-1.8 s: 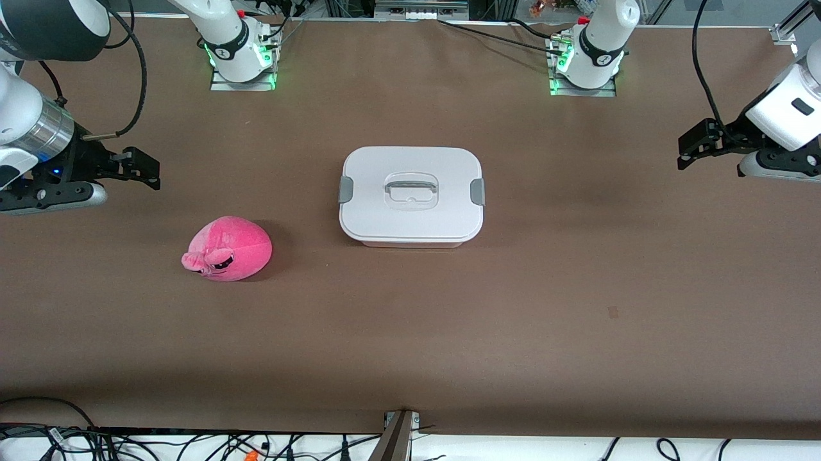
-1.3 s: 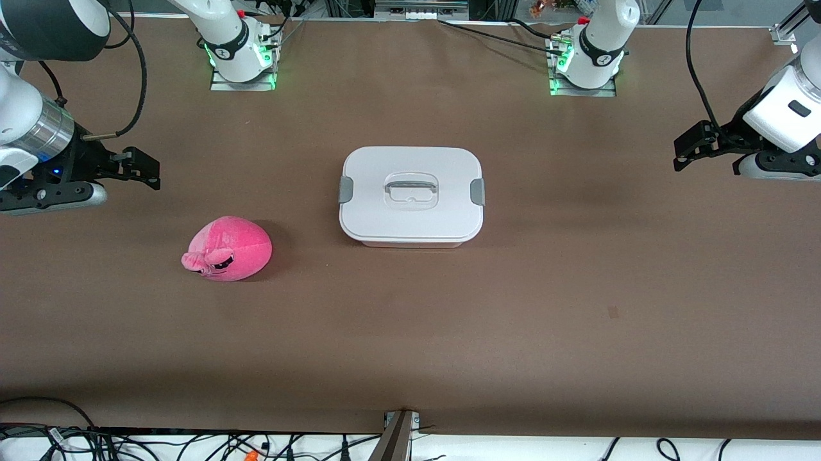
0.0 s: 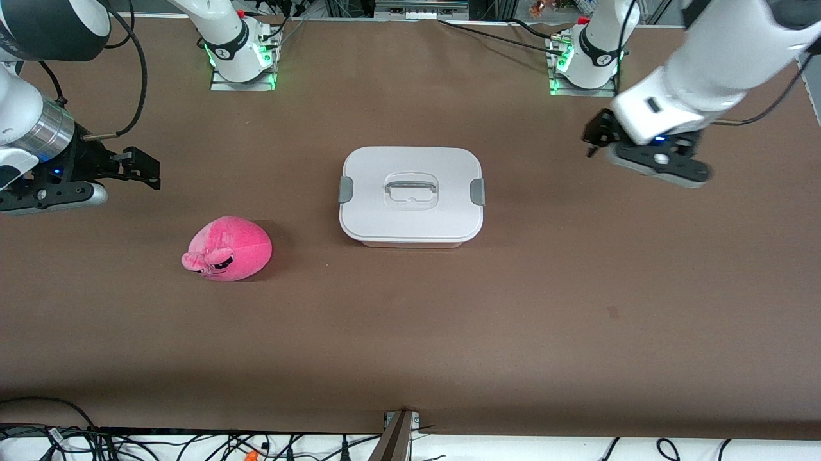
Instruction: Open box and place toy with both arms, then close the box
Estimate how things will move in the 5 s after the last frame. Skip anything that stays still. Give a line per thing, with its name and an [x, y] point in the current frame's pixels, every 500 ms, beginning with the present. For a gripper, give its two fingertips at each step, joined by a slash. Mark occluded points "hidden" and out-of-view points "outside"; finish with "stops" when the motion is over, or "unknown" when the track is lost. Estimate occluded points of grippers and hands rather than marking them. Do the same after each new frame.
white box lid with grey handle: [412, 193] [412, 193] [412, 193] [412, 193] [412, 193] [412, 193] [415, 190] [427, 177] [505, 190] [597, 221] [645, 233]
robot's left gripper: [591, 153]/[641, 169] [520, 142]/[554, 173] [451, 161]/[474, 197] [410, 162]/[427, 196] [413, 170]/[425, 200] [413, 185]/[416, 193] [414, 185]/[414, 188] [426, 166]/[427, 169] [505, 177]/[506, 180] [603, 220]/[603, 223] [653, 234]/[654, 237]
robot's right gripper: [104, 192]/[156, 186] [104, 192]/[156, 186] [104, 192]/[156, 186] [104, 192]/[156, 186] [104, 192]/[156, 186] [104, 192]/[156, 186] [104, 195]/[156, 189] [146, 228]/[191, 222] [182, 244]/[220, 239] [199, 249]/[230, 245] [210, 250]/[221, 248]

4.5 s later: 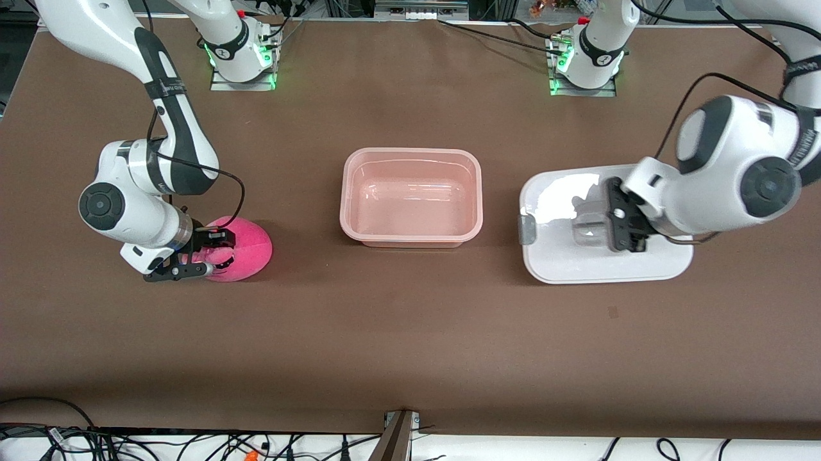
white box lid with grey handle: [605, 224] [645, 233] [639, 237] [639, 237] [639, 237] [639, 237] [639, 237] [639, 237] [634, 238] [600, 236] [529, 227]
pink plush toy: [230, 248] [231, 249] [250, 242] [318, 203] [373, 174] [379, 182] [388, 196] [404, 205] [420, 208] [422, 207] hidden
robot's left gripper: [611, 222]/[611, 225] [652, 235]/[653, 238] [649, 237]/[650, 240] [649, 237]/[649, 240] [649, 237]/[649, 240] [648, 237]/[649, 240] [647, 237]/[648, 240] [647, 237]/[647, 240] [646, 238]/[646, 241] [609, 234]/[609, 237] [503, 220]/[502, 223]
robot's right gripper: [201, 249]/[229, 245] [210, 251]/[220, 249] [218, 248]/[221, 247] [319, 191]/[322, 189] [384, 155]/[386, 152] [385, 173]/[386, 170] [395, 186]/[397, 183] [411, 202]/[423, 181] [416, 206]/[434, 180] [309, 219]/[353, 196] [159, 176]/[213, 162]

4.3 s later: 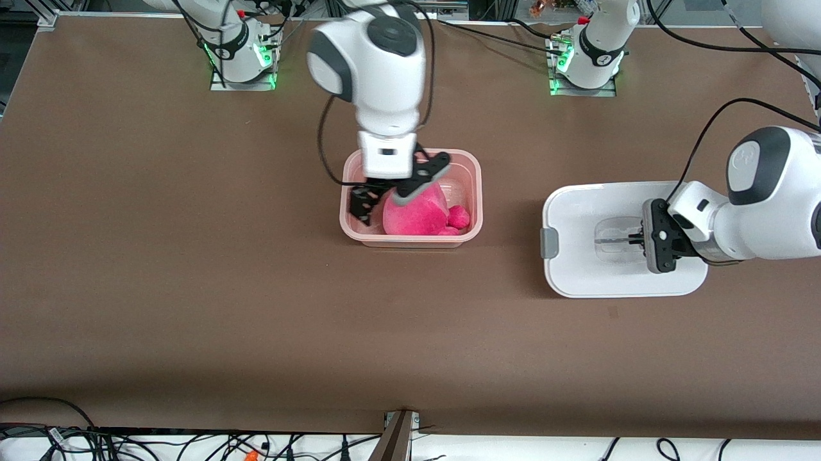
white box lid with grey handle: [625, 239] [553, 230] [482, 220] [415, 211] [411, 209] [412, 205] [414, 200] stops
robot's left gripper: [632, 239]/[632, 242] [544, 225]/[544, 228] [442, 204]/[441, 207] [419, 204]/[419, 206] [415, 202]/[414, 204] [416, 197]/[416, 199] [418, 193]/[418, 196] stops
robot's right gripper: [361, 222]/[394, 198] [202, 192]/[254, 176] [123, 170]/[177, 162] [110, 180]/[160, 174] [106, 170]/[155, 163] [92, 165]/[144, 159] stops

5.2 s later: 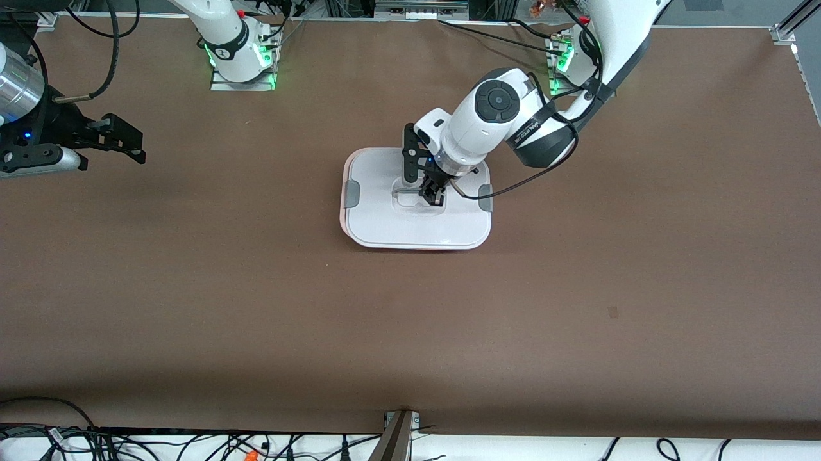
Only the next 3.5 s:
robot's left gripper: [423, 191]/[423, 194] [415, 183]/[415, 186] [415, 184]/[415, 187] [415, 185]/[415, 188] [427, 180]/[428, 199] [521, 166]/[535, 206] [608, 157]/[648, 192] [665, 171]/[721, 190]

